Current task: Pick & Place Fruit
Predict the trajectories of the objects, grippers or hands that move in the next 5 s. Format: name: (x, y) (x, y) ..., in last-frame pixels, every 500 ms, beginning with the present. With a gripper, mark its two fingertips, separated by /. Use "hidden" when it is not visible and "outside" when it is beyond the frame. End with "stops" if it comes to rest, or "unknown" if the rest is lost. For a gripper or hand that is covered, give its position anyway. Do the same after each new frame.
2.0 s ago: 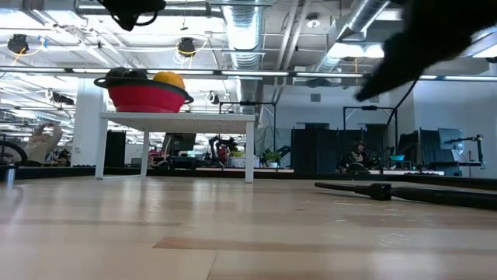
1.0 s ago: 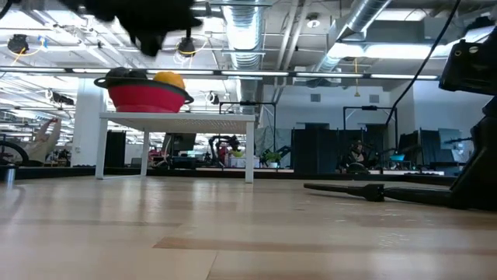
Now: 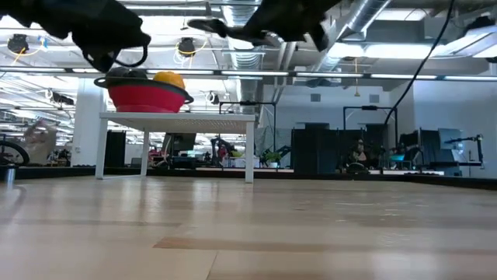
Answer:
black long-handled utensil: (235, 33) (222, 84) (217, 110) (217, 110) hidden hidden hidden hidden hidden hidden hidden
robot's left gripper: (149, 38)/(142, 23) (147, 45)/(139, 30) (148, 43)/(140, 28) (148, 42)/(140, 27) (148, 42)/(140, 27) (148, 42)/(140, 27) (148, 42)/(140, 27) (154, 39)/(148, 26) (158, 40)/(152, 27) (180, 49)/(177, 38) (166, 34)/(162, 24)
robot's right gripper: (245, 38)/(251, 45) (229, 89)/(236, 93) (219, 109)/(227, 112) (219, 109)/(227, 112) (212, 100)/(225, 106) (240, 63)/(246, 66) (350, 67)/(350, 71) (374, 58)/(370, 63) (413, 33)/(405, 40) (410, 48)/(401, 54) (409, 62)/(401, 68)

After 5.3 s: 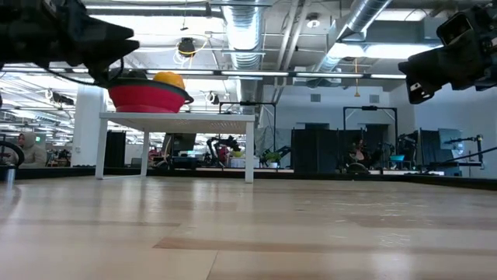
robot's left gripper: (140, 44)/(135, 34) (132, 68)/(126, 62) (121, 58)/(110, 52) (122, 58)/(111, 51) (128, 52)/(119, 45) (128, 66)/(121, 60) (129, 62)/(121, 56) (129, 62)/(121, 56) (129, 62)/(121, 56) (131, 69)/(124, 64) (132, 78)/(125, 73)
robot's right gripper: (409, 62)/(401, 68) (409, 62)/(401, 68) (409, 62)/(401, 68) (409, 63)/(401, 69) (409, 63)/(401, 69) (409, 63)/(401, 69) (409, 63)/(401, 69) (409, 63)/(401, 69) (419, 41)/(410, 48) (422, 44)/(412, 50) (425, 48)/(415, 51)

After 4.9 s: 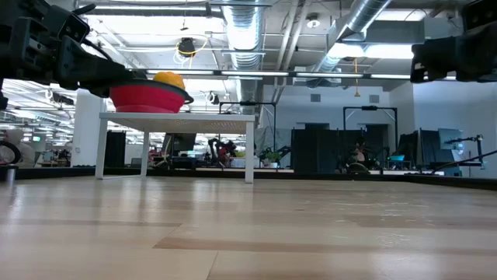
robot's left gripper: (132, 77)/(125, 72) (133, 78)/(125, 73) (133, 78)/(125, 73) (133, 77)/(125, 72) (133, 76)/(126, 71) (133, 75)/(126, 69) (134, 73)/(126, 67) (134, 73)/(126, 67) (134, 73)/(126, 67) (130, 71)/(129, 69) (120, 59)/(120, 59)
robot's right gripper: (425, 47)/(415, 51) (425, 47)/(414, 52) (425, 47)/(414, 52) (425, 48)/(414, 52) (424, 42)/(413, 47) (403, 54)/(397, 59) (402, 63)/(402, 63) stops

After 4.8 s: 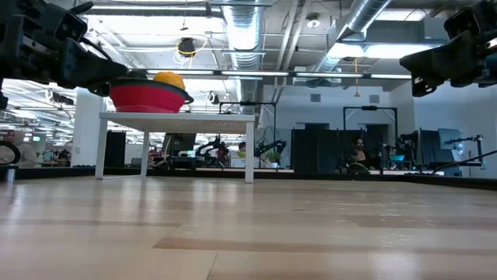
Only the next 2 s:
robot's left gripper: (126, 72)/(126, 72) (113, 55)/(113, 55) stops

